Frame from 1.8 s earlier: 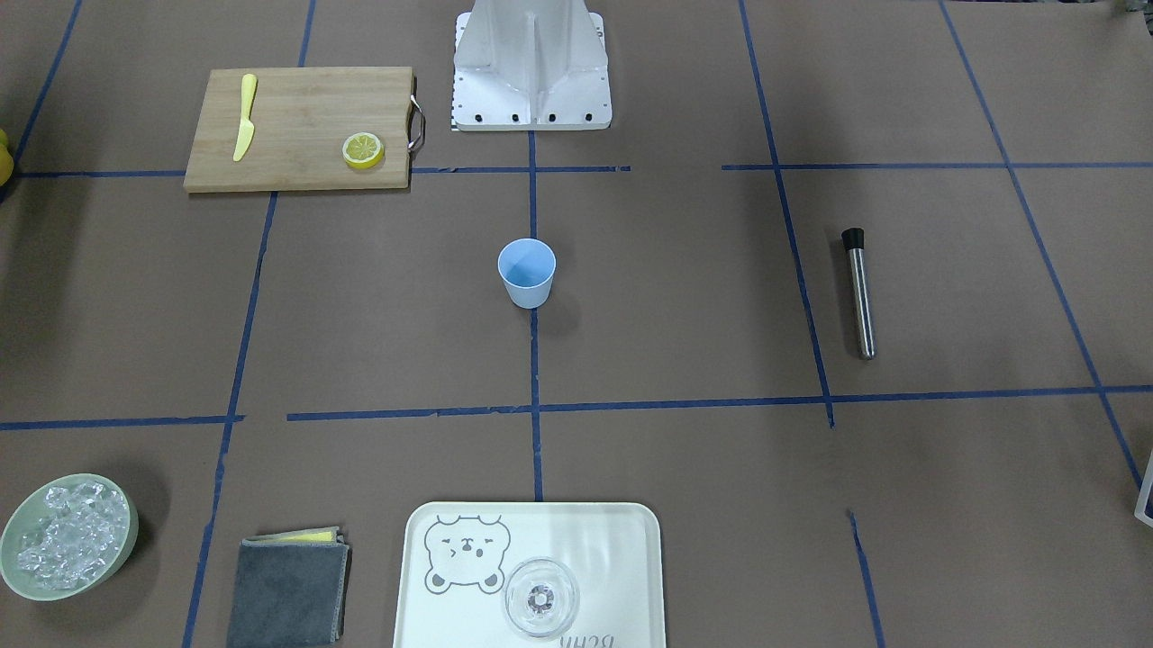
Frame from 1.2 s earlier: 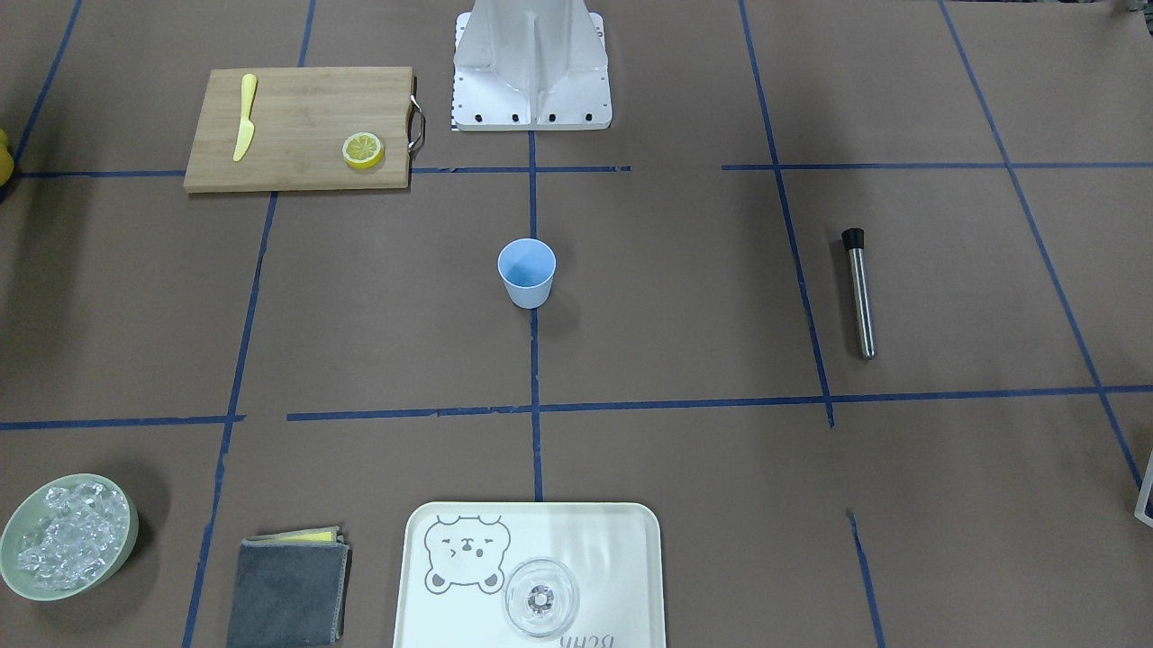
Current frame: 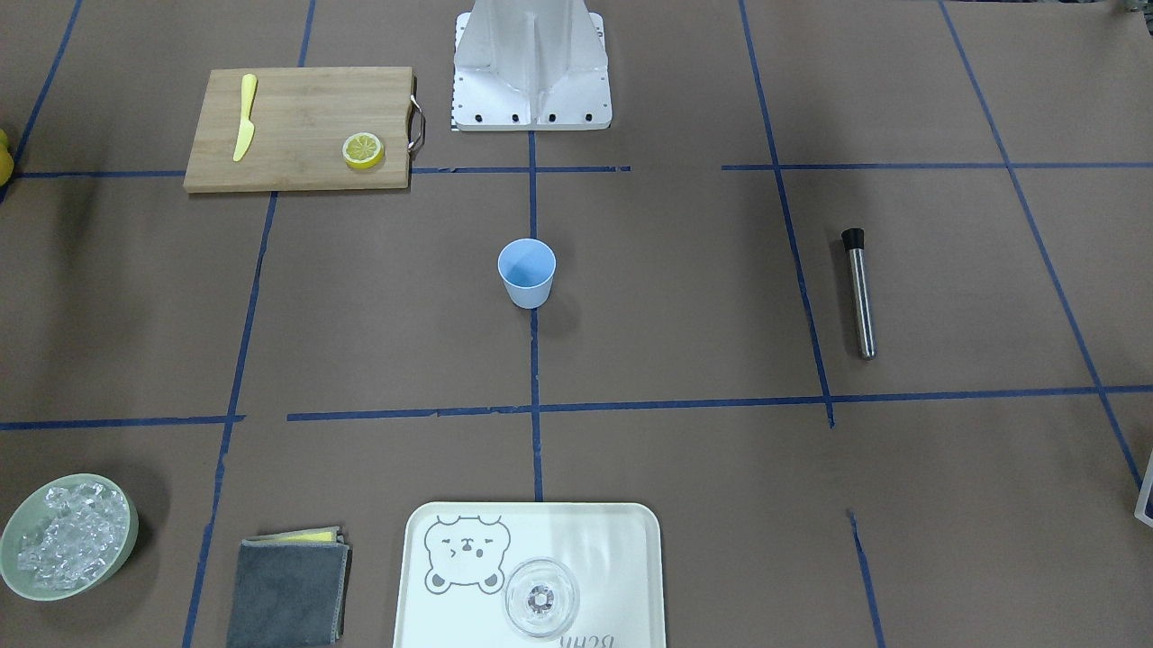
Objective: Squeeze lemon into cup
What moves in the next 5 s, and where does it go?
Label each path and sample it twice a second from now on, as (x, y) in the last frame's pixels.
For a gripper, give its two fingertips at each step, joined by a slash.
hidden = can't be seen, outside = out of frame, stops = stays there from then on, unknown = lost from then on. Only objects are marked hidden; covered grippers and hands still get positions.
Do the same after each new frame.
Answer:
robot's right gripper: outside (127, 238)/(50, 273) (252, 210)/(182, 236) (331, 186)/(265, 202) (381, 164)/(319, 172) (387, 152)/(327, 159) (389, 143)/(331, 150) (388, 147)/(330, 153) stops

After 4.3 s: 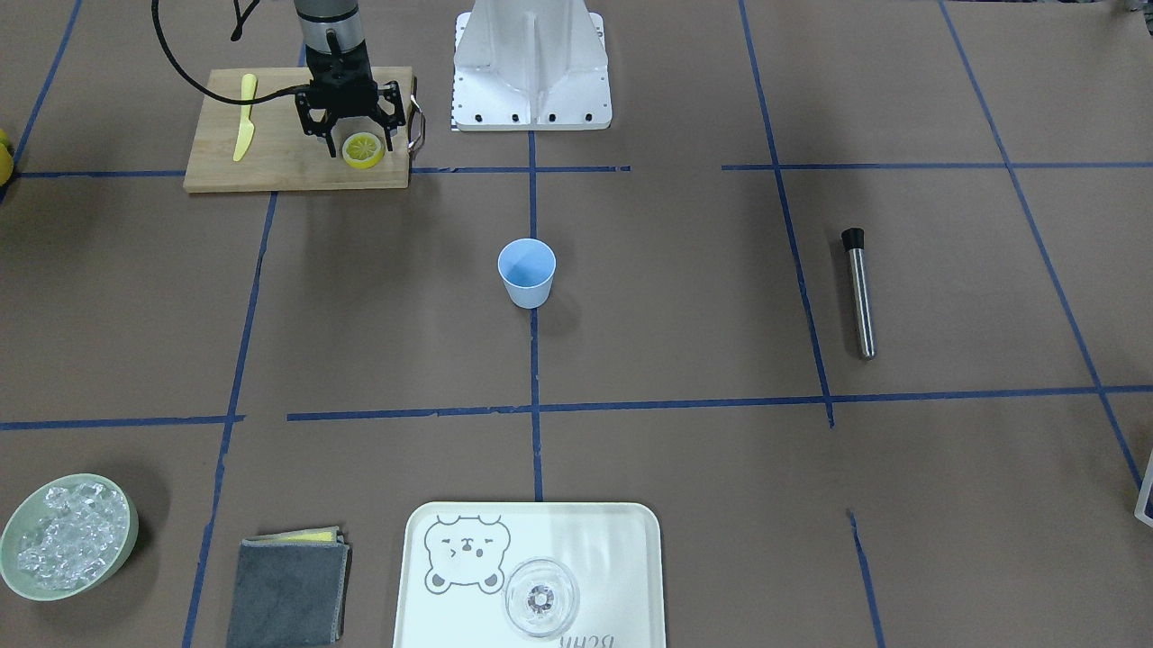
lemon slice: (362, 149) (362, 149) (362, 149) (362, 150) (361, 152) (357, 155) (367, 160) (391, 167) (416, 174) (452, 198) (503, 240)
robot's right gripper: (386, 148)/(335, 153) (383, 150)/(333, 155) (381, 151)/(338, 155) (380, 149)/(343, 153) (372, 144)/(357, 146) (362, 147)/(357, 147) (351, 143)/(346, 144) (354, 145)/(349, 146) (406, 146)/(400, 147) (463, 186)/(456, 187) (526, 234)/(520, 235)

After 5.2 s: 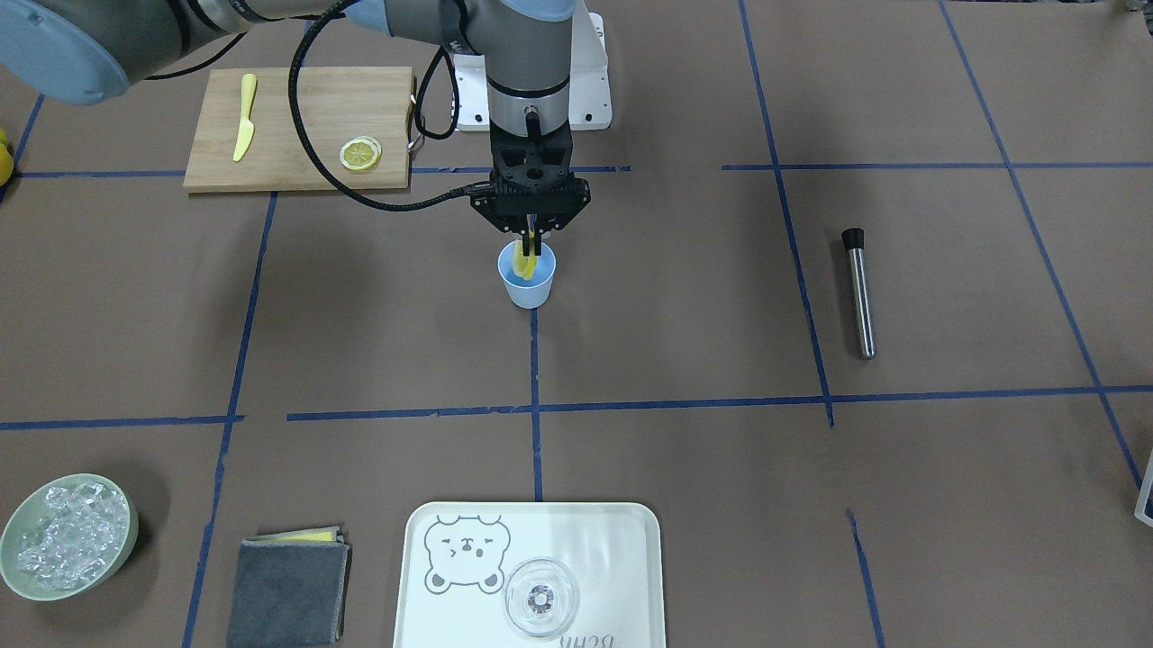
robot's left gripper: outside outside outside outside outside outside outside outside outside/(1141, 236) (1014, 278)/(946, 262) (932, 312)/(874, 304)
robot's right gripper: (535, 249)/(528, 250) (529, 249)/(523, 250) (532, 244)/(525, 244) (554, 232)/(502, 236) (488, 245)/(416, 263) (143, 334)/(49, 373) outside outside outside stops

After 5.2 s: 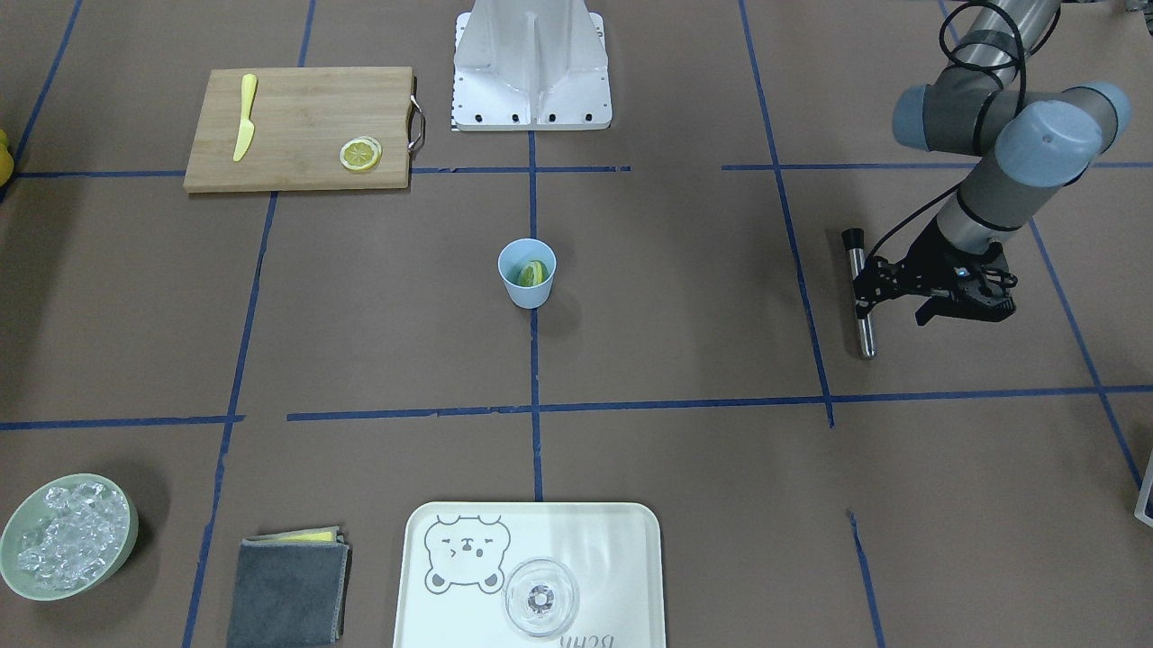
steel muddler with black tip: (859, 293) (860, 293) (861, 293) (862, 293) (863, 290) (863, 289) (856, 291) (807, 270) (737, 237) (640, 210) (525, 193)
robot's left gripper: (916, 322)/(860, 315) (898, 327)/(851, 322) (881, 338)/(852, 334) (877, 339)/(855, 335) (875, 338)/(856, 334) (874, 333)/(856, 329) (872, 331)/(852, 325) (826, 339)/(803, 328) (747, 277)/(725, 258) (653, 181)/(638, 159) (523, 177)/(509, 157)

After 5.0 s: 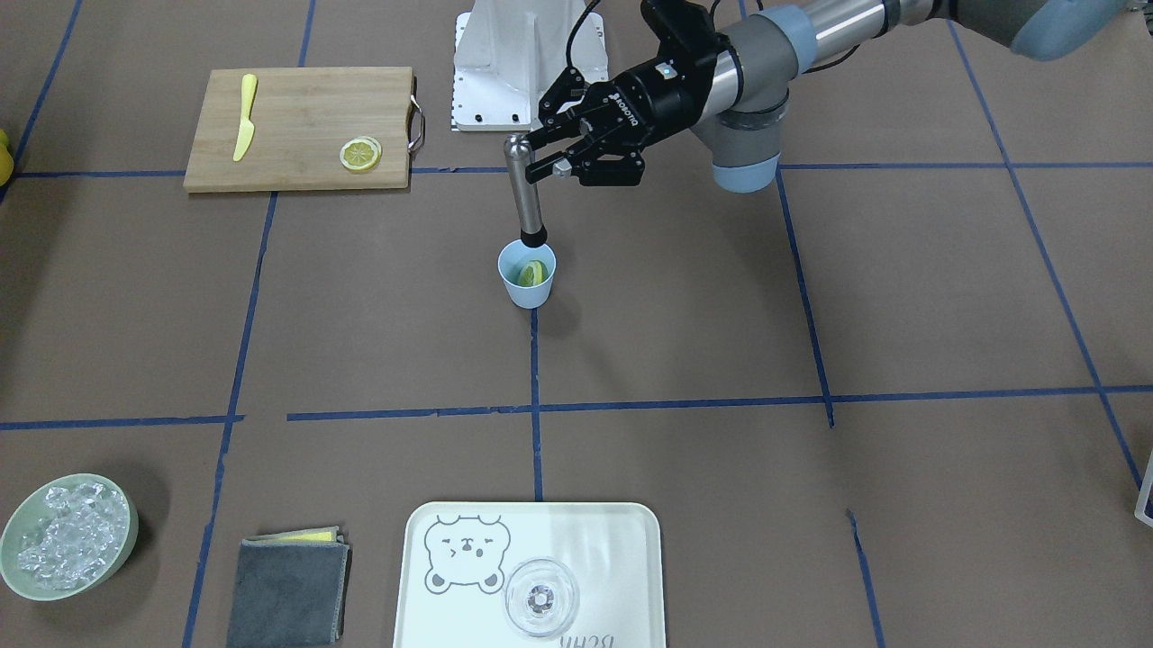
steel muddler with black tip: (526, 191) (513, 218) (511, 238) (510, 235) (504, 216) (498, 199) (519, 224) (611, 265) (707, 307) (792, 322) (865, 305)
robot's left gripper: (527, 174)/(513, 154) (504, 209)/(490, 192) (505, 228)/(491, 212) (506, 234)/(493, 219) (500, 223)/(486, 207) (493, 180)/(479, 163) (517, 213)/(501, 195) (565, 275)/(545, 260) (677, 351)/(656, 341) (810, 373)/(787, 368) (892, 348)/(871, 347)

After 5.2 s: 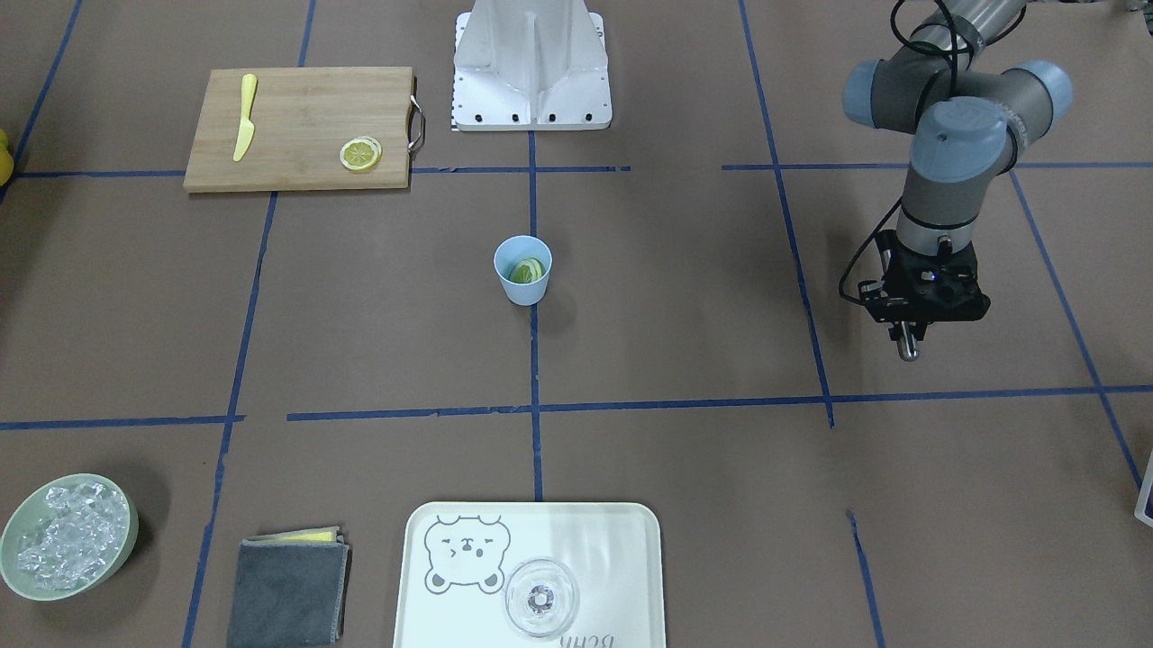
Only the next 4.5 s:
steel muddler with black tip: (899, 297) (891, 288) (882, 280) (877, 296) stops
robot's left gripper: (915, 338)/(894, 338) (906, 319)/(886, 320) (899, 326)/(880, 326) (893, 344)/(874, 344) (908, 343)/(863, 344) (931, 328)/(866, 330) (1041, 292)/(977, 293) outside outside outside

